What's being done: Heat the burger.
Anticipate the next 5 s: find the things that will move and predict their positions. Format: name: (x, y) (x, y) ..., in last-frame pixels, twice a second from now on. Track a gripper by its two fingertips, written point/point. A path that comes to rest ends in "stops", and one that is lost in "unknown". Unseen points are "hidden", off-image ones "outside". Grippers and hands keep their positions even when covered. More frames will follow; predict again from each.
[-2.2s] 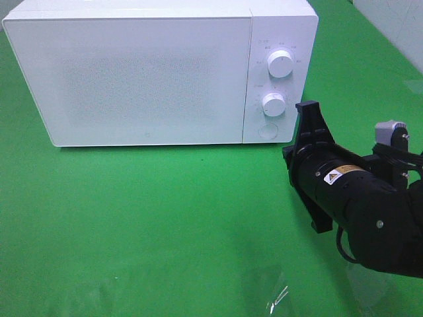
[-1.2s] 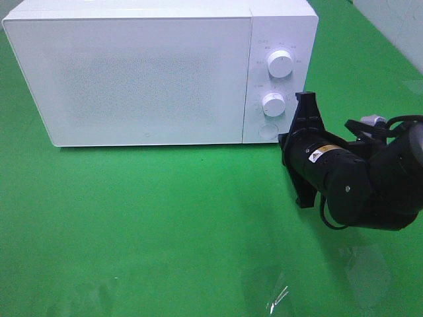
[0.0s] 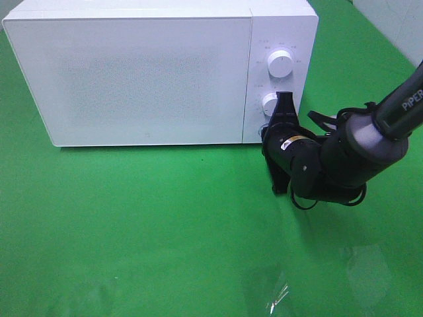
white microwave door: (137, 82) (137, 82) (136, 86) (123, 110) (85, 140) (77, 147) stops
right gripper: (266, 130)/(266, 135) (267, 130)/(267, 134) (267, 129)/(267, 133) (266, 127)/(266, 132) (266, 127)/(266, 132) (266, 127)/(266, 132) (268, 129)/(268, 134) (272, 133)/(272, 138) (266, 136)/(267, 140) (251, 139)/(254, 142) (241, 136)/(245, 142)

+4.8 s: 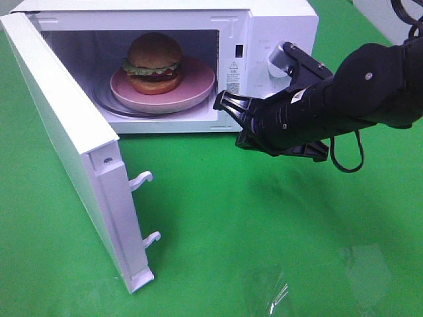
right gripper: (237, 140)/(241, 143) (247, 129)/(252, 141) (257, 118)/(264, 139) (264, 106)/(272, 136) (250, 98)/(261, 135) (233, 91)/(245, 133) (206, 87)/(217, 127) (190, 87)/(200, 126) (182, 89)/(192, 129) (172, 89)/(180, 126) (169, 94)/(177, 129)

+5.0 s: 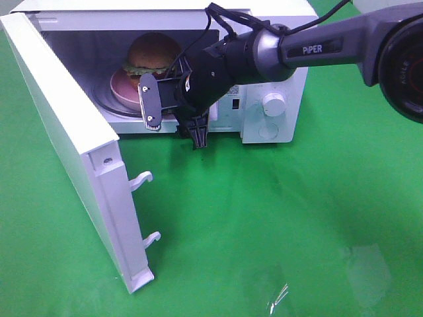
pink plate: (163, 85) (163, 87) (163, 90) (160, 93) (156, 92) (153, 96) (162, 107) (179, 119) (199, 126) (225, 130) (269, 135)
burger with lettuce: (154, 63) (156, 65) (155, 69) (151, 70) (147, 67) (143, 71) (149, 82) (166, 94) (185, 98) (207, 100) (249, 101)
right gripper: (169, 94)/(177, 129) (168, 100)/(172, 120) (169, 105)/(170, 115) (173, 107)/(174, 115) (177, 109)/(178, 117) (183, 111)/(185, 119) (197, 121)/(199, 129) (219, 133)/(221, 141) (248, 142)/(250, 150) (280, 148)/(282, 157) (315, 169)/(319, 176)

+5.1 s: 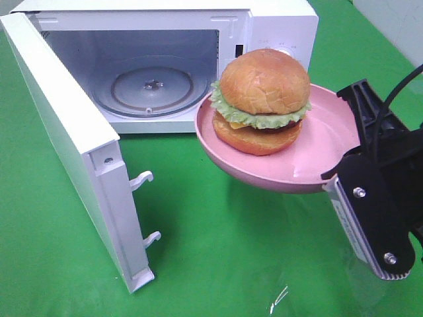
pink plate: (282, 136) (341, 139) (397, 143) hidden hidden hidden hidden hidden (422, 215) stops
burger with lettuce: (261, 102) (326, 104) (386, 107) hidden hidden hidden hidden hidden hidden hidden hidden
right gripper: (324, 175)/(329, 182) (375, 174)/(378, 182) (422, 173)/(422, 181) outside outside outside (422, 231)/(422, 237) (422, 237)/(422, 241) (404, 236)/(422, 230) (401, 212)/(422, 205) (404, 206)/(422, 199)

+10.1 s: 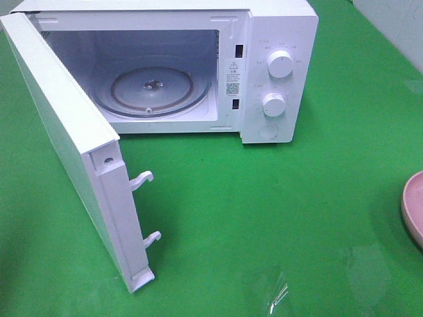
white microwave door: (77, 147) (77, 147) (77, 147) (79, 145) (90, 139) (114, 119) (132, 96) (137, 85) stops
left gripper: outside outside outside outside (52, 96)/(48, 125) (75, 91)/(73, 119) (115, 86)/(118, 111) (152, 80)/(162, 101) (185, 69)/(199, 89) (203, 71)/(218, 90) (220, 68)/(236, 87)

